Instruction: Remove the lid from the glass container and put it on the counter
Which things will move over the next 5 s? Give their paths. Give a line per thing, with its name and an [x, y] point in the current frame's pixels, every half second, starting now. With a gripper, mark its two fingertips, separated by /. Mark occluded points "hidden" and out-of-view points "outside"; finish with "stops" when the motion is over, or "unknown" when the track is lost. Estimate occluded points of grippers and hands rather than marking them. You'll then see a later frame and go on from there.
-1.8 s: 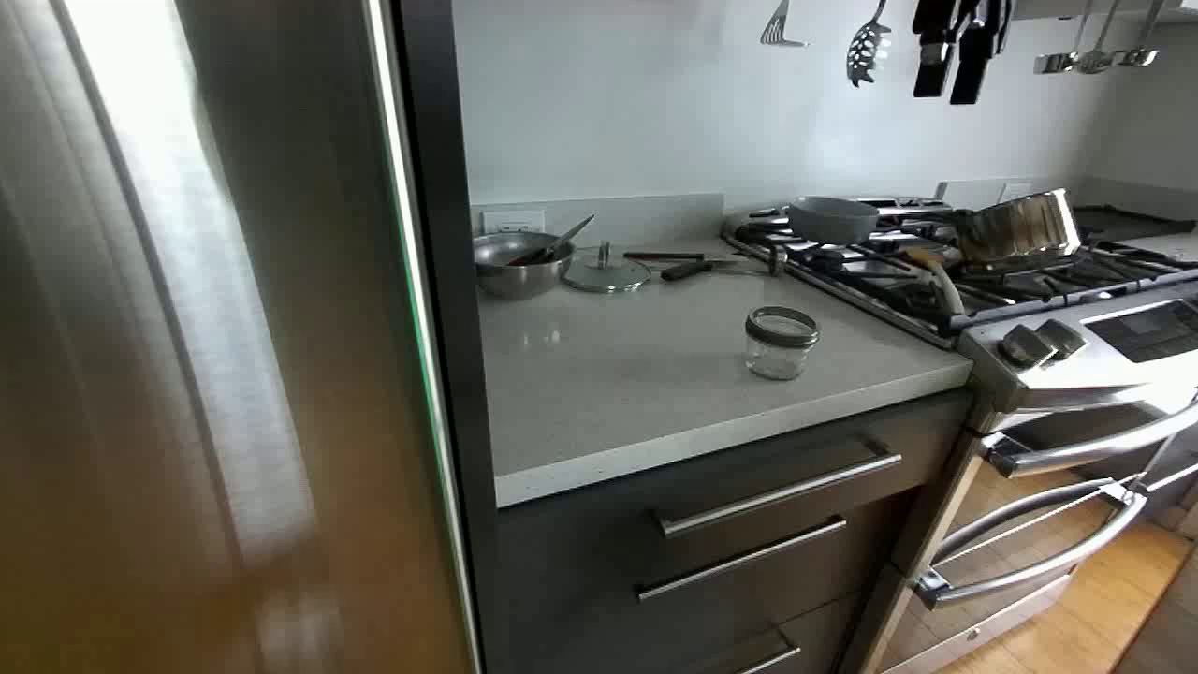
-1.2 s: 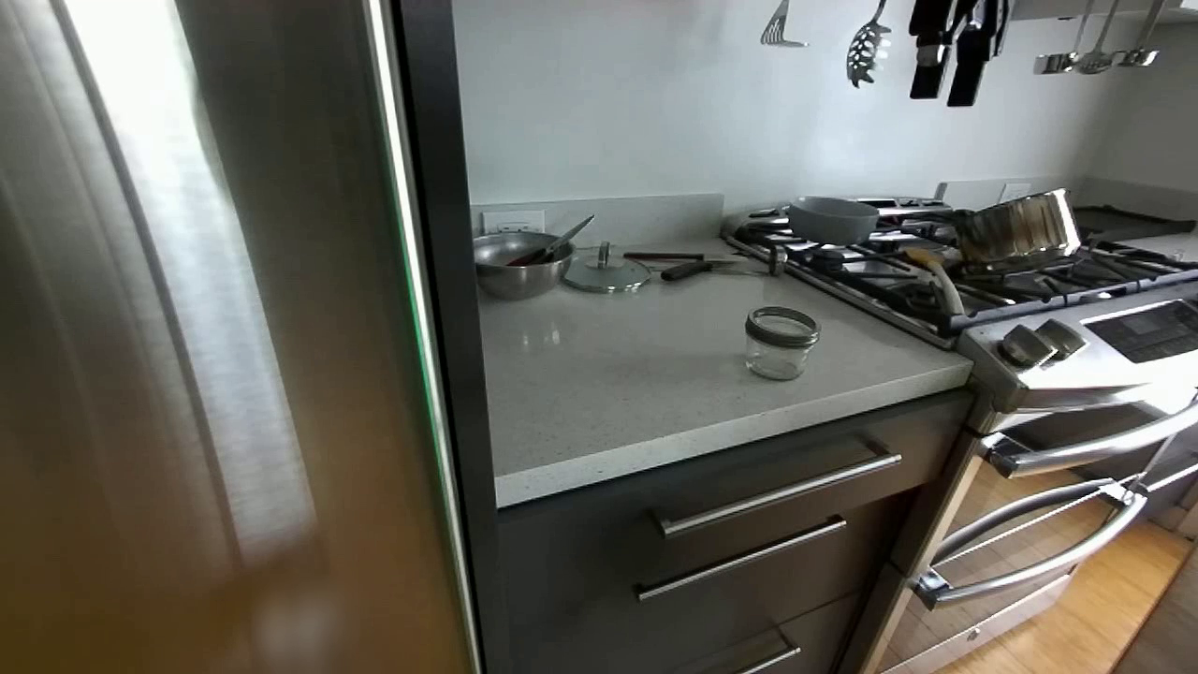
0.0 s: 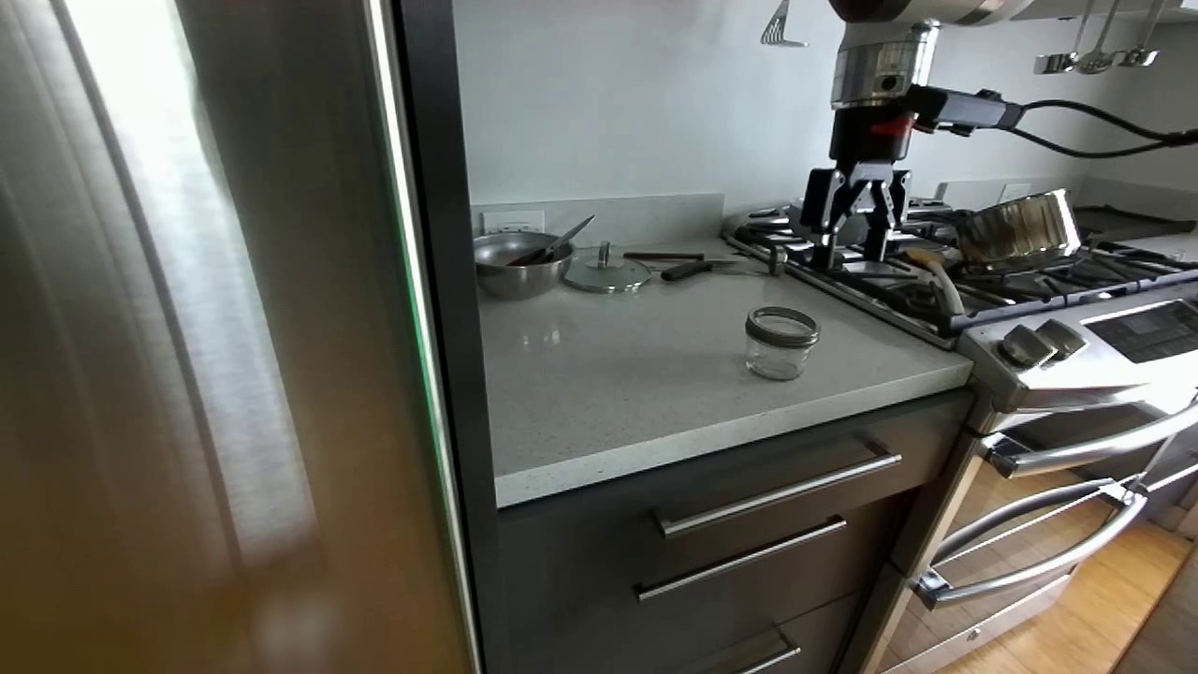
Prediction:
gripper: [870, 262]/[824, 269] [870, 264]/[820, 270] [868, 285]/[816, 292] [862, 306]/[811, 314] [844, 316]/[810, 321] [841, 313]/[800, 319] [827, 319]/[802, 323] [824, 319]/[806, 321] [816, 316]/[806, 317] stops

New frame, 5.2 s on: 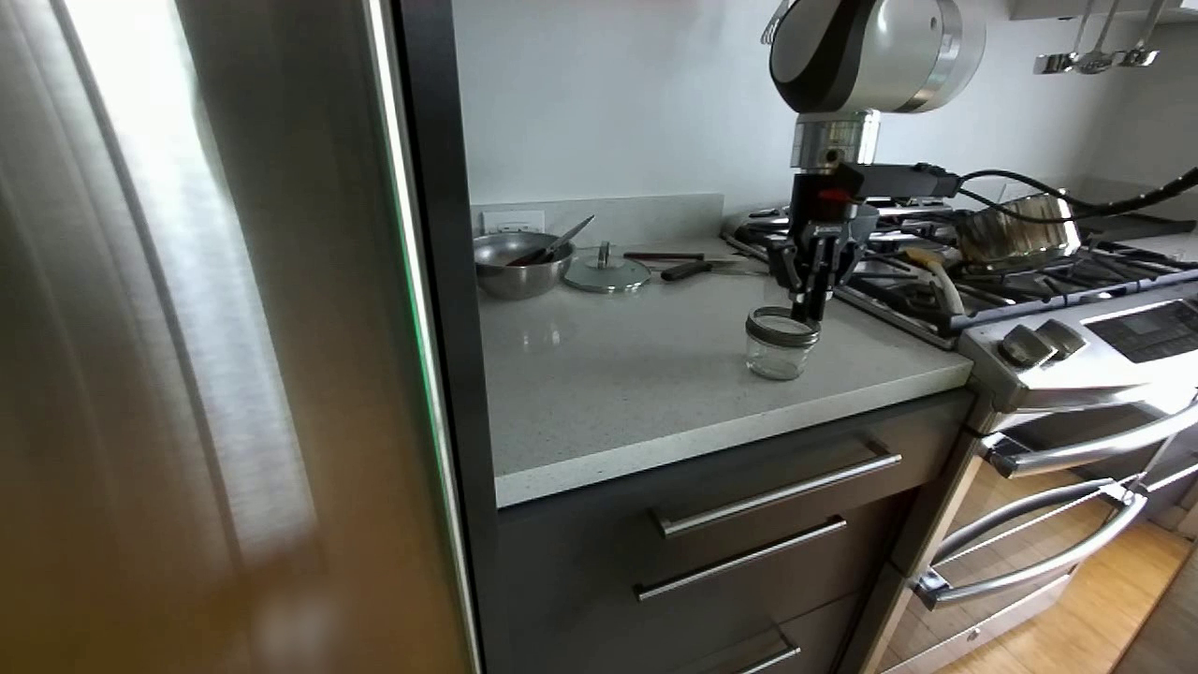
metal jar lid: [782, 326] [779, 325] [776, 324] [775, 324] [774, 323] [772, 317] [771, 307] [777, 282] [782, 263] [776, 275] [772, 300]
gripper: [813, 320]/[799, 322] [809, 324]/[800, 325] [806, 321]/[799, 322] [804, 318]/[798, 319] [803, 317]/[797, 318] [801, 313]/[796, 314] [800, 304]/[795, 304] [806, 280]/[801, 281] [815, 246]/[810, 246] [807, 266]/[801, 267] [803, 301]/[798, 302]

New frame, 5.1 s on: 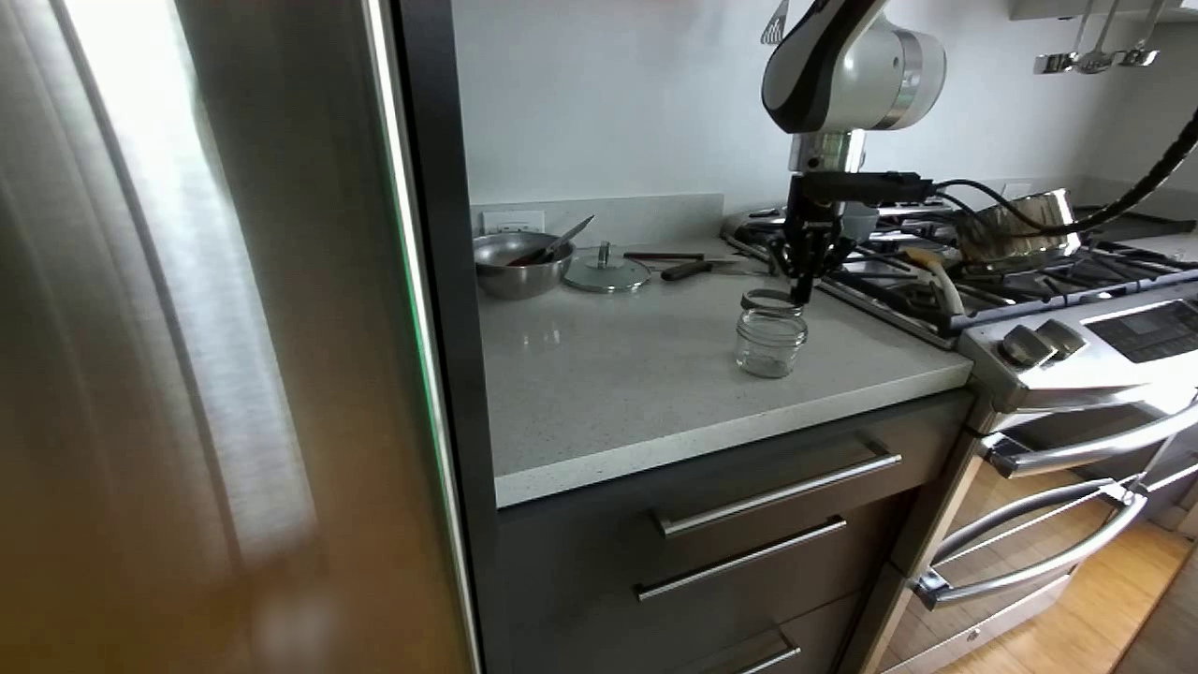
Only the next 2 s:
gripper: [802, 303]/[797, 303] [793, 313]/[787, 313] [794, 318]/[776, 318] [819, 272]/[768, 270] [873, 219]/[807, 221]

